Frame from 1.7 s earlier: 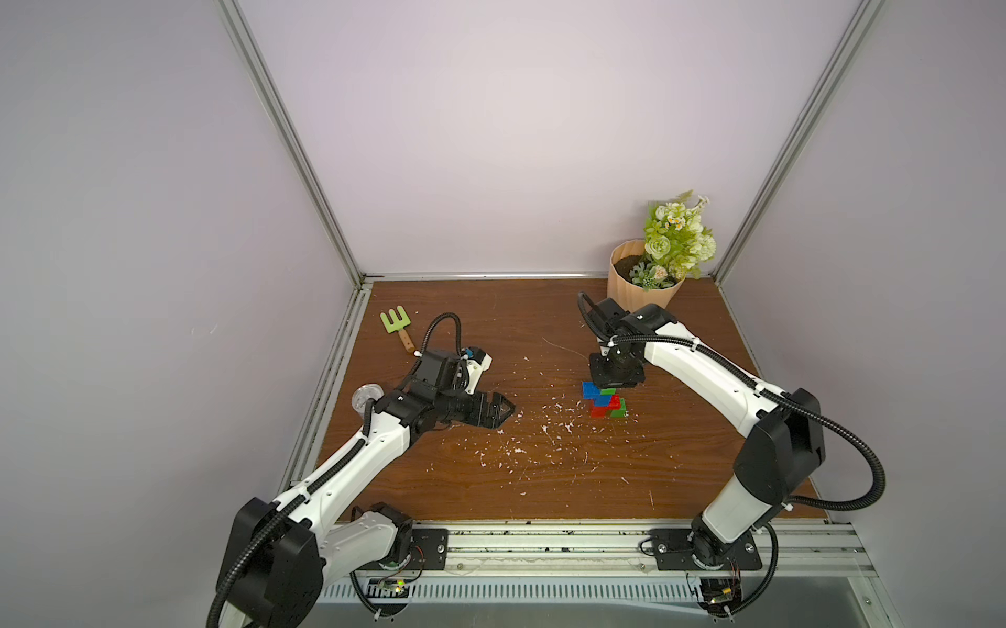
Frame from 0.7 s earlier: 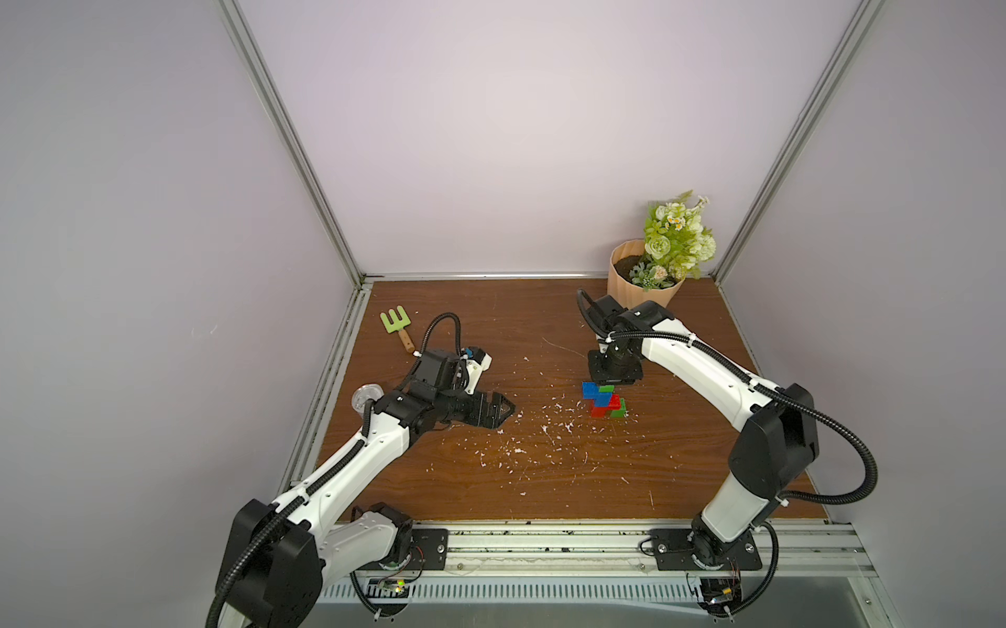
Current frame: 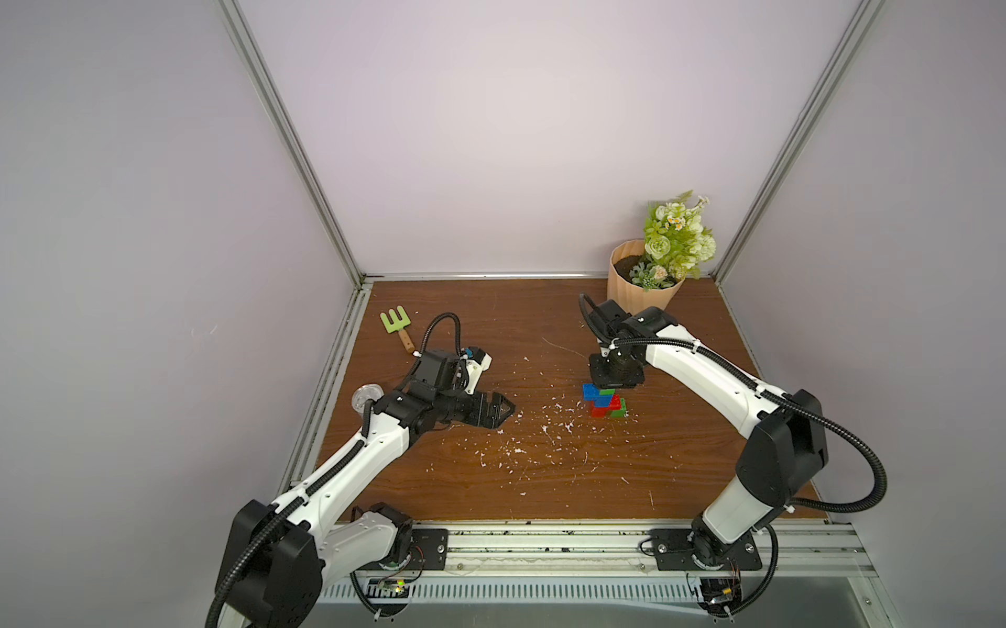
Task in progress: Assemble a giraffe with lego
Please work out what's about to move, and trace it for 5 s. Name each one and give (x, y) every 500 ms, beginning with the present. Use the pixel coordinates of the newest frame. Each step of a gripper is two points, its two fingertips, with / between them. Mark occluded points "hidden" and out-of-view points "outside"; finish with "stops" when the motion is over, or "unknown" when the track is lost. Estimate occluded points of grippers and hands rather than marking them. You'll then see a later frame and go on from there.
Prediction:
right gripper: (599, 388)/(618, 388) (600, 390)/(619, 390) (600, 391)/(619, 391) (600, 391)/(619, 391) (599, 390)/(615, 386) (600, 394)/(598, 372) (603, 435)/(595, 410) (609, 454)/(602, 425) (606, 451)/(600, 422) (601, 446)/(597, 419) (600, 439)/(600, 417)

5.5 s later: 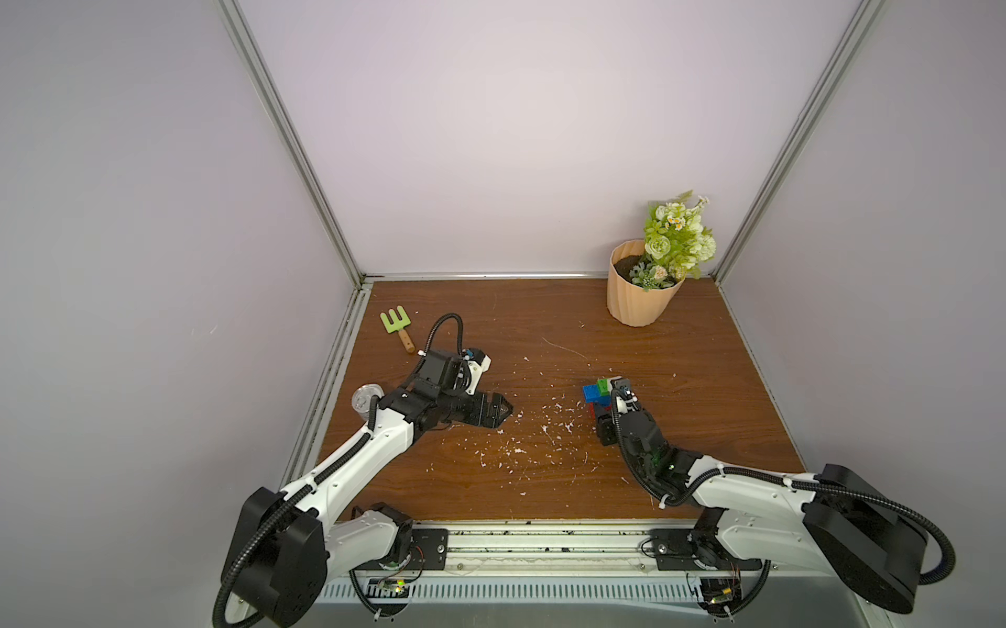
red, blue and green lego assembly: (604, 399) (604, 399) (603, 396) (597, 387) (588, 375) (591, 388) (596, 408) (597, 420) (597, 432) stops
right gripper: (600, 430)/(604, 413) (599, 425)/(607, 410) (599, 421)/(607, 406) (592, 407)/(595, 389) (579, 387)/(575, 366) (579, 389)/(584, 375) (582, 396)/(600, 392) (582, 407)/(601, 404) (582, 418)/(602, 416) stops

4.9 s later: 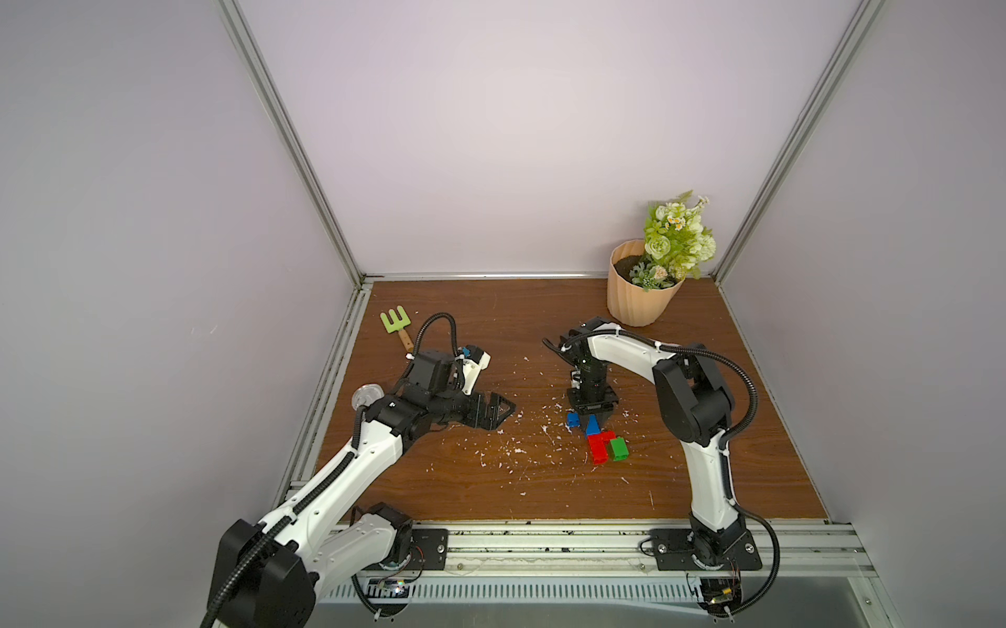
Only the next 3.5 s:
left gripper: (514, 411)/(514, 407) (514, 411)/(514, 407) (512, 410)/(512, 405) (486, 401)/(492, 376) (466, 406)/(473, 381) (453, 407)/(459, 382) (442, 402)/(447, 376) (434, 399)/(439, 371)
right gripper: (580, 419)/(602, 418) (571, 416)/(604, 411) (577, 400)/(611, 400) (594, 382)/(597, 361) (635, 384)/(635, 360) (654, 387)/(656, 363) stops

